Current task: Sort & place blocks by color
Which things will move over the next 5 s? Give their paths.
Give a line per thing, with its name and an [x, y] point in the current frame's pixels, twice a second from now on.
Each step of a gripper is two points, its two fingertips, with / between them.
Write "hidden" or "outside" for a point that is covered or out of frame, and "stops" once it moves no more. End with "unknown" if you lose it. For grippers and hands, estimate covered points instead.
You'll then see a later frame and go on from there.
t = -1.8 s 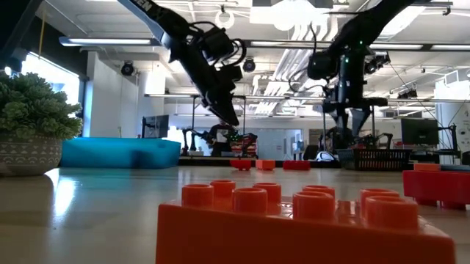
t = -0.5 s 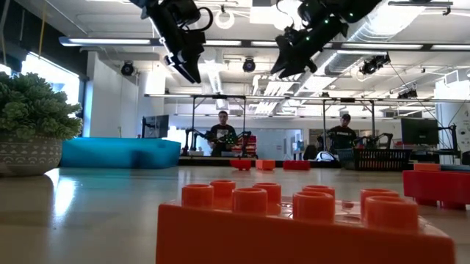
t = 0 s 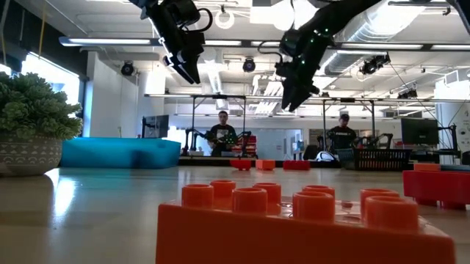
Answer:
red block: [296, 166] [296, 166] [296, 166] [297, 165] [296, 159] [288, 138] [268, 87] [242, 58] [231, 45] [231, 44] [221, 57]
robot's left gripper: [192, 79]/[197, 80] [192, 79]/[197, 80] [192, 80]/[197, 80] [192, 80]/[197, 80] [192, 80]/[198, 80] [199, 78]/[203, 76] [212, 66]/[214, 57] [221, 56]/[220, 44] [228, 50]/[225, 36] [229, 46]/[227, 39] [226, 55]/[225, 53]
robot's right gripper: [283, 109]/[289, 111] [282, 130]/[289, 132] [293, 155]/[300, 155] [297, 166]/[304, 165] [301, 169]/[304, 168] [291, 144]/[294, 145] [269, 91]/[271, 93] [241, 61]/[243, 65] [230, 48]/[232, 53] [228, 46]/[230, 52] [229, 51]/[234, 60]

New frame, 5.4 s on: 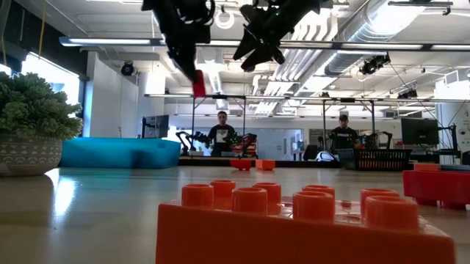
red block: [198, 84] [160, 102] [146, 120] hidden hidden hidden hidden hidden hidden hidden hidden
orange block: [265, 165] [265, 165] [265, 165] [265, 165] [265, 165] [265, 165] [265, 165] [265, 165] [265, 165] [264, 165] [282, 136]
robot's left gripper: [197, 81]/[197, 80] [158, 99]/[159, 98] [145, 116]/[146, 116] [143, 115]/[146, 116] [148, 115]/[151, 116] [149, 115]/[153, 116] [149, 115]/[153, 116] stops
robot's right gripper: [234, 59]/[241, 67] [241, 82]/[249, 88] [240, 106]/[249, 111] [241, 115]/[250, 119] [253, 129]/[263, 132] [257, 140]/[268, 144] [257, 145]/[269, 148] [261, 157]/[274, 159] [259, 161]/[272, 163] [264, 170]/[272, 171] [270, 151]/[279, 152]

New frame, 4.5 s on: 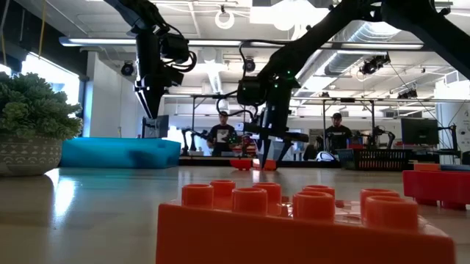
orange block: [264, 165] [282, 136] [304, 109] [357, 92] [417, 95] hidden hidden hidden hidden hidden hidden
robot's left gripper: [152, 115]/[155, 116] [153, 115]/[157, 115] [156, 115]/[160, 115] [165, 113]/[167, 112] [172, 110]/[174, 109] [178, 104]/[181, 101] [163, 93]/[161, 83] [105, 76]/[91, 57] outside outside outside
robot's right gripper: [264, 170]/[272, 171] [270, 151]/[279, 152] [309, 112]/[317, 111] [362, 93]/[368, 90] outside outside outside outside outside outside outside/[455, 56]

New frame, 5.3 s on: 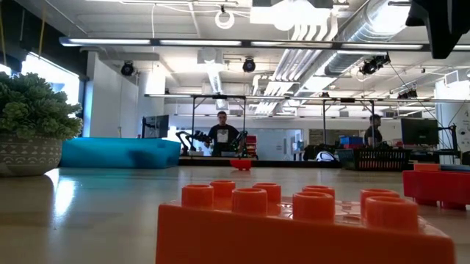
yellow block: hidden hidden hidden [40, 47] [157, 38] [204, 25] [219, 21] [222, 20] [225, 20] [247, 50] [284, 94]
robot's left gripper: outside outside outside [52, 80]/[46, 71] [165, 65]/[164, 59] [209, 46]/[208, 40] [223, 37]/[223, 31] [231, 30]/[231, 24] [230, 33]/[231, 25] [221, 62]/[223, 52] [214, 76]/[218, 68]
robot's right gripper: [464, 36]/[446, 58] [448, 42]/[435, 62] [400, 46]/[394, 65] [309, 8]/[301, 35] outside/[242, 6] outside/[230, 7] outside/[227, 15] [224, 1]/[227, 18] [224, 10]/[226, 17] [238, 44]/[242, 49] [280, 91]/[284, 92]

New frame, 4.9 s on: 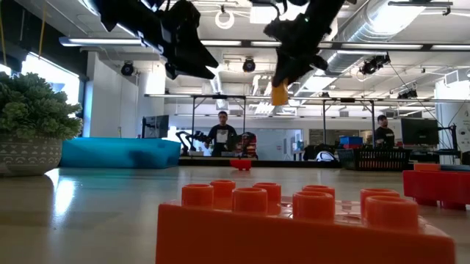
yellow block: [280, 92] [314, 107] [346, 122] [370, 134] [373, 137] hidden hidden hidden hidden hidden hidden
robot's left gripper: [215, 75]/[218, 67] [211, 80]/[215, 74] [203, 85]/[209, 82] [201, 86]/[207, 84] stops
robot's right gripper: [274, 86]/[278, 88] [314, 109]/[318, 109] [344, 122]/[347, 121] [368, 134]/[369, 131] [371, 139]/[373, 134] [378, 134]/[380, 128] [368, 116]/[375, 114] [390, 103]/[389, 104] [400, 102]/[388, 104] [438, 131]/[416, 131] [436, 148]/[413, 148]

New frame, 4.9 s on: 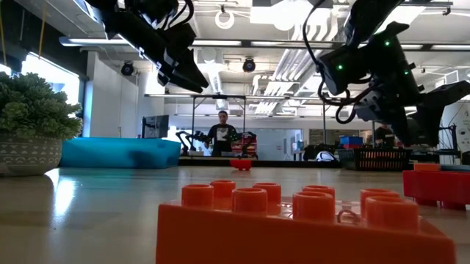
orange block: [427, 171] [427, 171] [427, 171] [427, 171] [431, 171] [438, 171] [447, 172] [452, 172] [451, 171] [426, 156] [385, 115]
robot's right gripper: [437, 146]/[414, 146] [435, 150]/[410, 152] [436, 161]/[411, 160] [436, 160]/[412, 160] [436, 161]/[411, 162] [459, 168]/[431, 170] [457, 180]/[437, 179] [467, 180]/[441, 176] outside/[452, 176] [433, 162]/[423, 161] [378, 119]/[377, 120]

